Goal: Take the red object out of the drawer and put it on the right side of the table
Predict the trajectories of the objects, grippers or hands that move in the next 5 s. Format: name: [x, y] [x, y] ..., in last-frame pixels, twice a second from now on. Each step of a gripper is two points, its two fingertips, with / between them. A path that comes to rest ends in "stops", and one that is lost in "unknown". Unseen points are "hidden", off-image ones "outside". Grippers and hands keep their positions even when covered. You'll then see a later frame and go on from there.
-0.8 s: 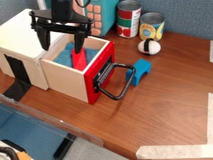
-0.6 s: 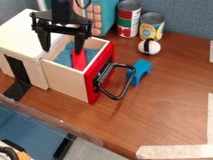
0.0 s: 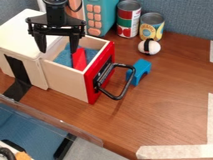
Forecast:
red rectangular block: [80, 61] [80, 61] [80, 61] [80, 61] [80, 61] [79, 61] [78, 58] [93, 48] [118, 45] [126, 66] [127, 80]
black robot gripper: [44, 53]/[73, 53] [50, 57]/[79, 53] [56, 61]/[84, 56] [62, 62]/[88, 57] [66, 66]/[89, 61] [69, 69]/[90, 66] [69, 62]/[88, 60] [82, 50]/[103, 47] [107, 45]/[130, 43] [116, 63]/[140, 66] [120, 73]/[142, 81]

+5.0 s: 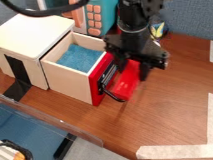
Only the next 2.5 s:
red rectangular block: [127, 80] [126, 83] [171, 98] [183, 90] [174, 87] [163, 86]
wooden drawer with red front: [83, 69] [83, 69] [83, 69] [83, 69] [80, 70] [78, 70]
black robot gripper: [120, 73]/[142, 81] [122, 77]/[143, 85] [165, 96]/[184, 100] [176, 87]/[195, 90] [154, 79]/[177, 84] [130, 72]/[157, 79]

